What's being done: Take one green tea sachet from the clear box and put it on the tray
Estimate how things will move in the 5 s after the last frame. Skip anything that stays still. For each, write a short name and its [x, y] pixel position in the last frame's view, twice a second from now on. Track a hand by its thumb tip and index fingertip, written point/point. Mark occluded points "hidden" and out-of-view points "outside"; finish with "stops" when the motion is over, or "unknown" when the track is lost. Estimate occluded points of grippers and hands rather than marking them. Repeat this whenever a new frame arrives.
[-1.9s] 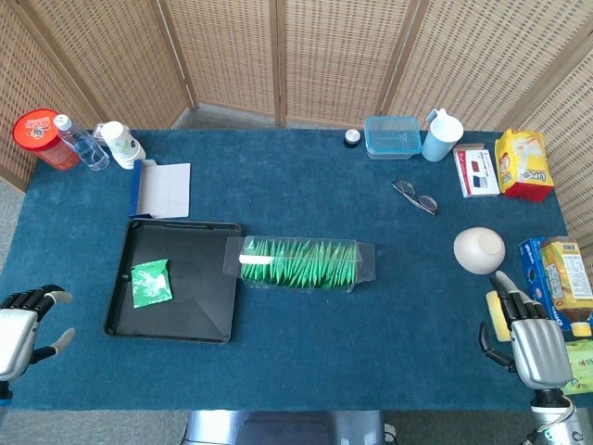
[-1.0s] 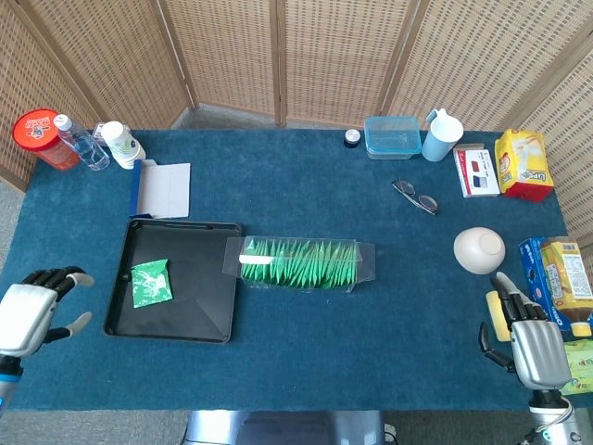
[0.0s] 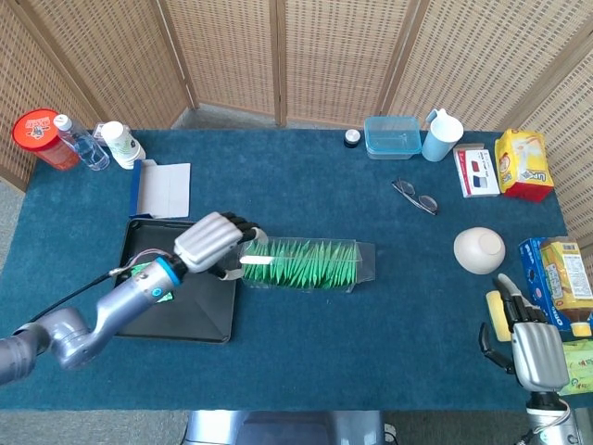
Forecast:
green tea sachet: [289, 263] [289, 263] [289, 264] [289, 263] [289, 274] stops
left robot hand: [242, 273]/[265, 241] [267, 265]/[289, 238] [284, 253]/[304, 233] [284, 238]/[303, 225] [283, 235]/[302, 221] [275, 228]/[293, 204] [263, 225]/[282, 192] [268, 228]/[288, 192] [274, 256]/[290, 241] [278, 261]/[290, 252] [280, 261]/[291, 253]
right robot hand: [484, 324]/[495, 279] [487, 327]/[500, 283] [492, 330]/[504, 286] [492, 330]/[504, 287] [490, 330]/[502, 287] [490, 332]/[502, 288] [491, 334]/[503, 290] [495, 335]/[507, 291] [496, 334]/[508, 290] [505, 337]/[518, 294] [507, 338]/[520, 295]

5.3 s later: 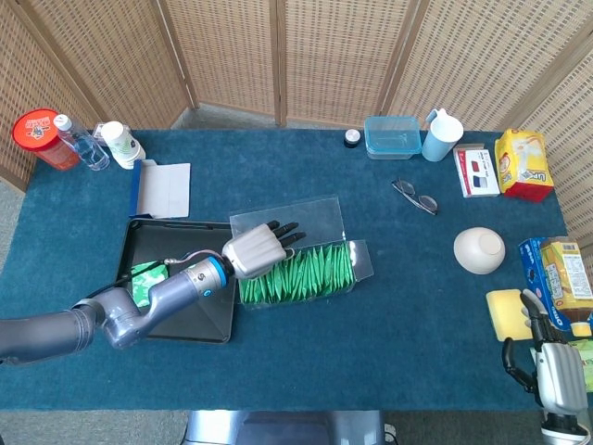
green tea sachet: [287, 275] [287, 275] [287, 275] [287, 271] [264, 254] [224, 251] [183, 261] [191, 271] stops
left robot hand: [281, 261]/[292, 253] [281, 260]/[292, 252] [282, 259]/[293, 252] [284, 250]/[297, 241] [250, 240]/[261, 228] [202, 242]/[210, 230] [160, 254]/[167, 244] [161, 253]/[173, 229] [103, 269]/[110, 235] [28, 320]/[29, 284] [13, 329]/[10, 295]
right robot hand: [509, 338]/[522, 295] [511, 340]/[525, 297] [511, 341]/[526, 297] [511, 338]/[525, 294] [502, 332]/[515, 286] [491, 326]/[502, 281] [480, 324]/[490, 279] [481, 319]/[491, 274] [477, 302]/[485, 257] [464, 294]/[470, 249] [451, 298]/[455, 251]

